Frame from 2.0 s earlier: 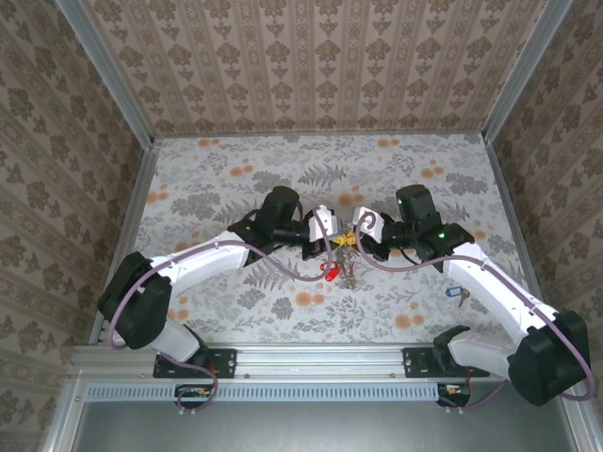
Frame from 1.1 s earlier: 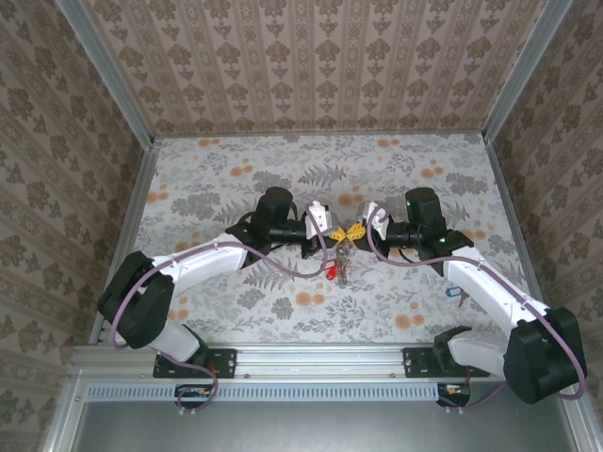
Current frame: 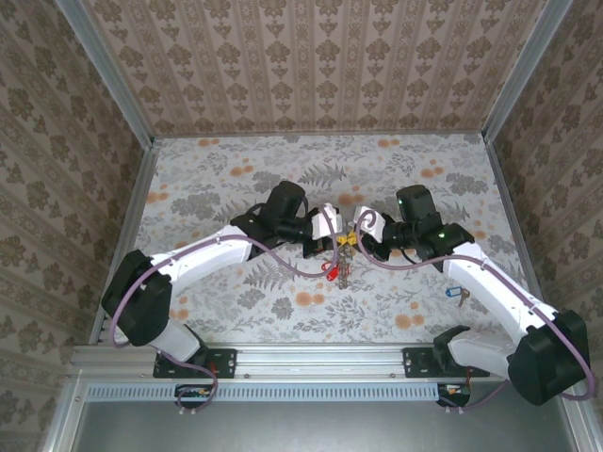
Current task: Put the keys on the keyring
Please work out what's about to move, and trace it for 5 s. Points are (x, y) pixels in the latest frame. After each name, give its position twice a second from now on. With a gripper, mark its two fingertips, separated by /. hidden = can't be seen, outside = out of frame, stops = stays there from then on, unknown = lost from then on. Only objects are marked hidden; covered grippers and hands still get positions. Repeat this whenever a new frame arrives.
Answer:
robot's right gripper: (348, 241)/(349, 237) (350, 240)/(351, 235) (356, 232)/(358, 228) (348, 236)/(349, 233) (350, 237)/(351, 235) (350, 240)/(352, 233) (346, 240)/(347, 235) stops

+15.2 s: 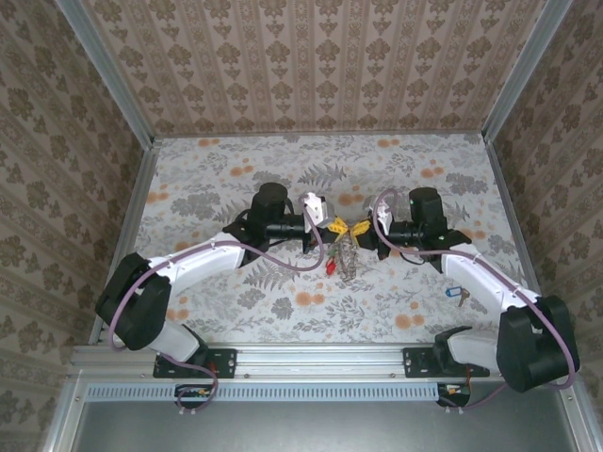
key with red tag: (331, 268) (344, 266) (342, 266) (336, 268) (332, 268) (331, 270) (332, 270) (334, 270) (333, 271) (331, 270) (317, 261)
robot's left gripper: (346, 229)/(346, 229) (345, 231)/(345, 231) (345, 233)/(345, 233) (345, 233)/(345, 233) (344, 233)/(344, 234) (342, 232)/(342, 235) (342, 234)/(342, 237) (344, 236)/(344, 236) (347, 233)/(347, 233) (335, 233)/(335, 233) (360, 245)/(360, 245)
robot's right gripper: (349, 234)/(349, 234) (360, 228)/(363, 221) (352, 236)/(353, 227) (348, 235)/(349, 228) (346, 232)/(346, 231) (345, 234)/(345, 234) (346, 236)/(346, 236) (348, 233)/(350, 227) (350, 231)/(351, 227) (378, 210)/(382, 207) (399, 209)/(409, 209)

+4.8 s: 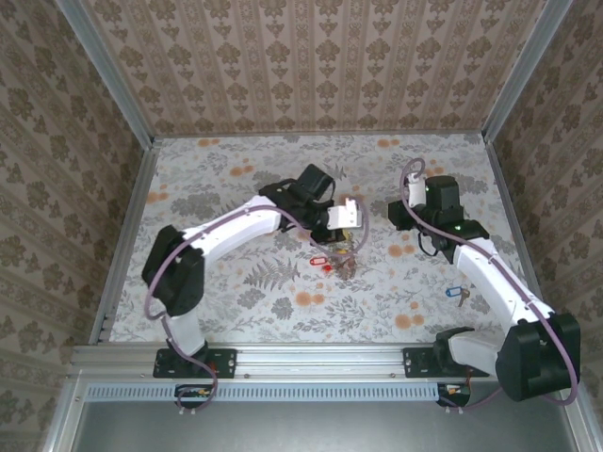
metal disc keyring: (343, 257) (348, 263) (354, 266) (356, 270) (353, 270) (349, 269) (342, 259) (340, 243) (338, 226) (338, 214) (339, 210)
key with red tag: (328, 267) (316, 262) (316, 265) (333, 251) (353, 235) (352, 235) (352, 233) (352, 237) (352, 243) stops
robot's left gripper: (346, 237)/(346, 237) (370, 254)/(370, 255) (365, 249)/(366, 253) (342, 261)/(344, 264) (337, 261)/(339, 264) (335, 264)/(336, 265) (334, 259)/(336, 261) (310, 217)/(318, 221) (291, 211)/(303, 210) (312, 215)/(319, 212) (322, 201)/(322, 200)
robot's right gripper: (390, 207)/(396, 206) (412, 218)/(425, 222) (395, 232)/(409, 238) (366, 244)/(378, 248) (365, 253)/(375, 255) (361, 256)/(367, 258) (361, 253)/(362, 253) (364, 232)/(365, 232) (362, 216)/(363, 216) (362, 212)/(362, 212) (365, 208)/(367, 209)

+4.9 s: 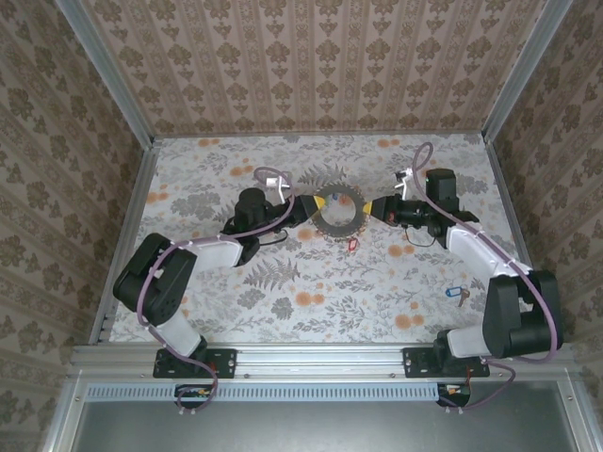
metal disc keyring: (339, 212) (338, 203) (336, 195) (335, 188) stops
key with red tag: (352, 245) (350, 239) (347, 233) (344, 228) (343, 227) (345, 226) (343, 229) stops
robot's left gripper: (321, 202)/(322, 202) (318, 179)/(319, 179) (319, 175)/(319, 176) stops
robot's right gripper: (364, 209)/(364, 209) (382, 196)/(392, 193) (372, 223)/(378, 215) (358, 228)/(363, 220) (350, 226)/(354, 219) stops

